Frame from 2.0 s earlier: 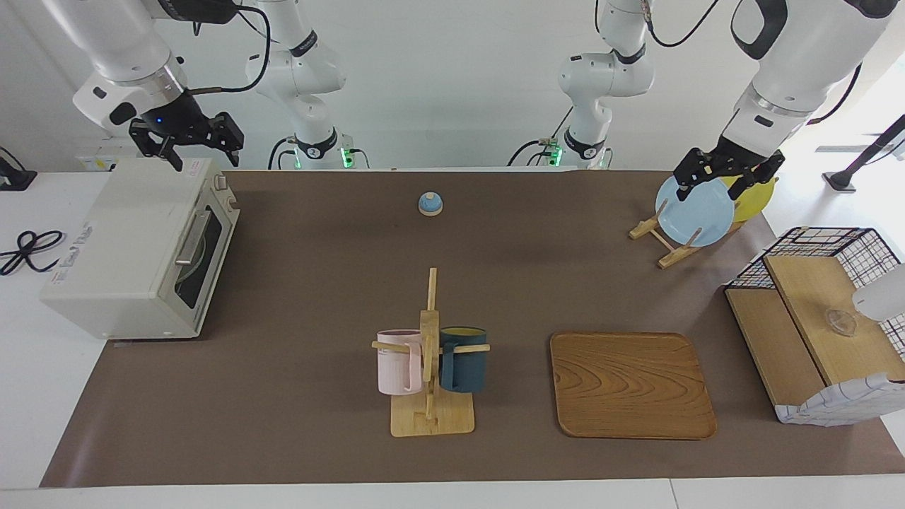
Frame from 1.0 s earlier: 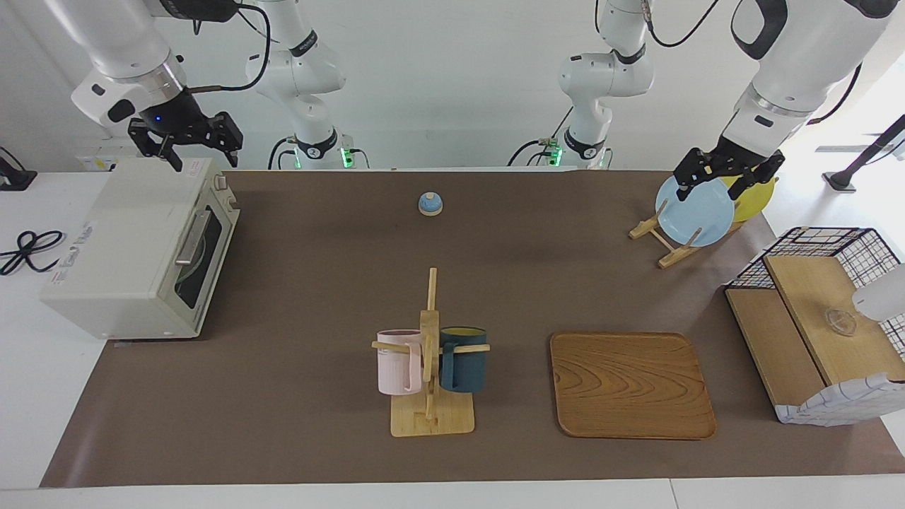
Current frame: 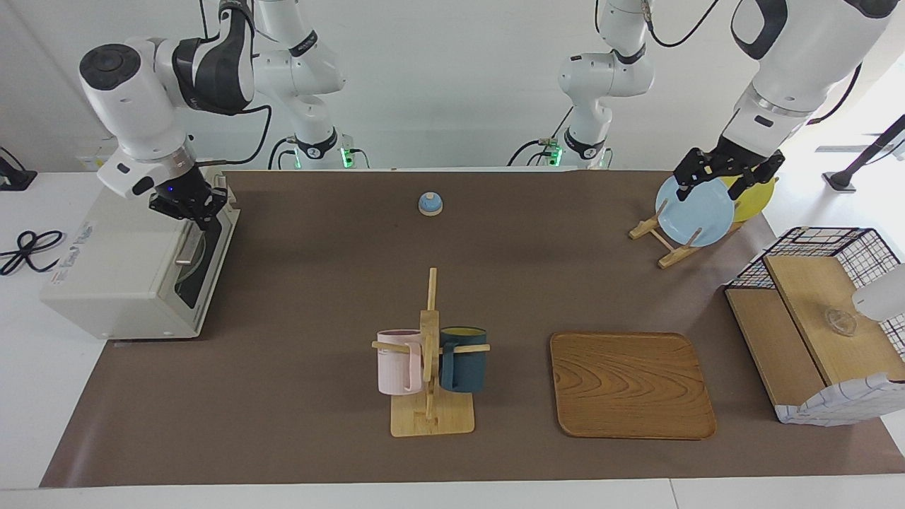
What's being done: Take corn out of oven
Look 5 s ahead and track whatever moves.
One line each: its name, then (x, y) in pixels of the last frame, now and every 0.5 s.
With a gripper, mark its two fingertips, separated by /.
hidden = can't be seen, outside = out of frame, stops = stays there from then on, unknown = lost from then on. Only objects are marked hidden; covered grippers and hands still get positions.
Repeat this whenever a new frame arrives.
oven door with glass window: (202, 257) (202, 257) (202, 257) (204, 257) (219, 260) (232, 266) (242, 273) (249, 279) stops
light green plate: hidden hidden hidden hidden (178, 256) (184, 257) (191, 259) (201, 260) stops
yellow corn cob: hidden hidden hidden hidden (177, 250) (183, 251) (191, 253) (201, 255) stops
robot's right gripper: (205, 227)/(206, 227) (191, 234)/(192, 234) (193, 236)/(193, 236) (200, 237)/(200, 237) (239, 248)/(240, 248) (269, 269)/(270, 269) (279, 276)/(279, 276) (289, 288)/(289, 288) (293, 288)/(296, 287) (245, 247)/(264, 246) (247, 242)/(263, 242)

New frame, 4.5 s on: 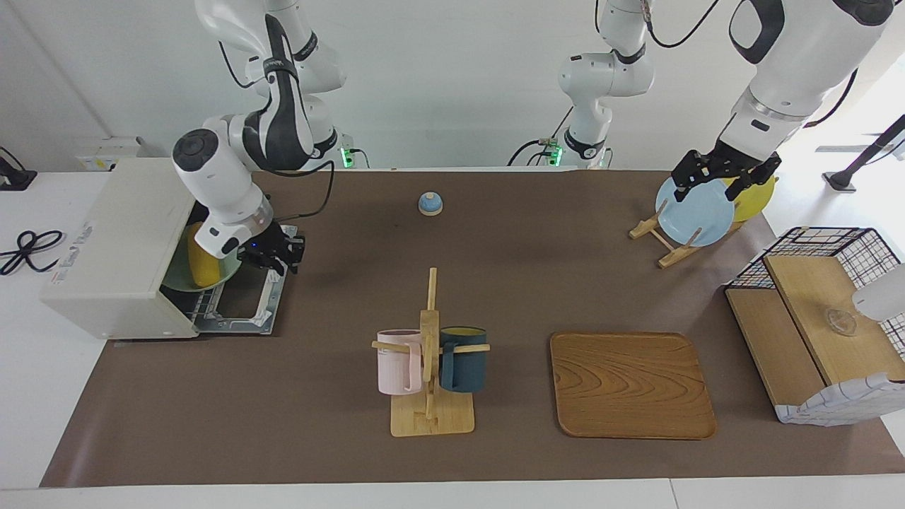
light green plate: (201, 260) (202, 260) (204, 260) (204, 259) (205, 257) (220, 260) (284, 261) (376, 256) (424, 265) stops
yellow corn cob: (201, 255) (201, 255) (202, 255) (202, 254) (202, 252) (213, 255) (272, 254) (365, 250) (413, 260) (420, 262) (420, 262)
robot's left gripper: (681, 198)/(729, 196) (681, 198)/(728, 196) (680, 198)/(728, 196) (680, 198)/(728, 197) (679, 198)/(727, 196) (679, 198)/(726, 196) (679, 198)/(727, 196) (680, 199)/(728, 197) (680, 198)/(728, 196) (678, 200)/(725, 198) (645, 206)/(691, 208)
robot's right gripper: (245, 247)/(264, 246) (247, 242)/(263, 242) (238, 247)/(255, 247) (239, 251)/(256, 250) (242, 251)/(245, 251) (255, 248)/(256, 248) (326, 248)/(327, 248) (428, 246)/(429, 246) (462, 264)/(463, 264) (452, 261)/(475, 262) (381, 265)/(382, 266)

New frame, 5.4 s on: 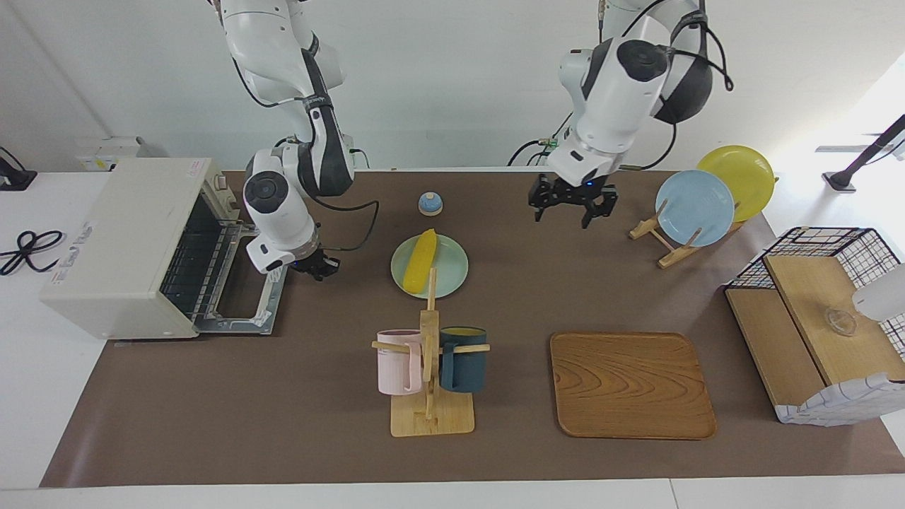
oven door with glass window: (249, 279) (249, 279) (249, 279) (243, 274) (211, 259) (202, 257) stops
yellow corn cob: (420, 262) (420, 262) (420, 262) (420, 262) (434, 269) (536, 279) (618, 321) (641, 378) (646, 387) stops
robot's left gripper: (542, 221)/(585, 226) (448, 244)/(486, 254) (409, 264)/(444, 274) (403, 262)/(436, 271) (423, 273)/(444, 277) (524, 286)/(547, 288) (613, 346)/(635, 346) (630, 389)/(652, 386) (632, 394)/(663, 393) (667, 345)/(709, 343) (697, 230)/(743, 226)
robot's right gripper: (320, 279)/(320, 279) (294, 281)/(295, 281) (289, 281)/(289, 281) (280, 271)/(283, 272) (212, 238)/(218, 239) (193, 234)/(202, 235) (190, 217)/(218, 219) (191, 192)/(241, 192) (200, 184)/(249, 182) (199, 192)/(249, 190) (188, 189)/(239, 188)

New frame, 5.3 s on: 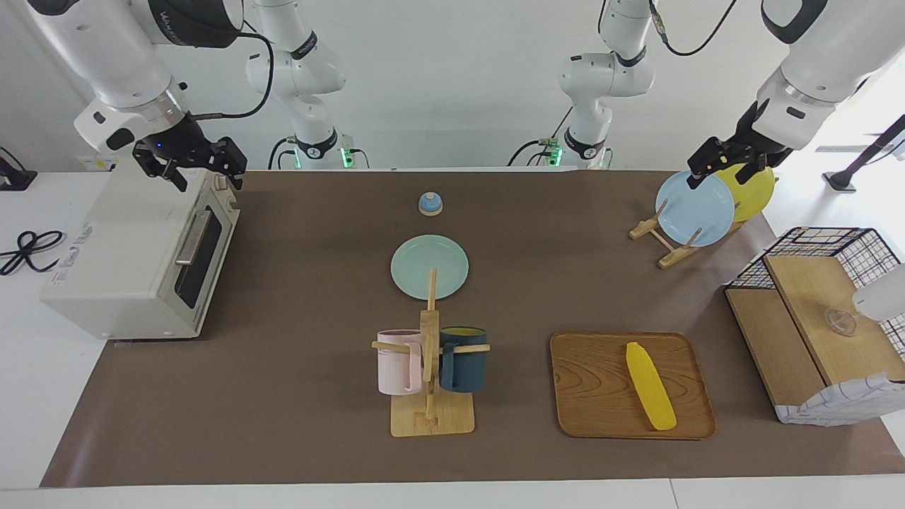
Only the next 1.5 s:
robot's left gripper: (695, 185)/(740, 180) (683, 188)/(726, 183) (681, 203)/(726, 198) (681, 205)/(727, 201)

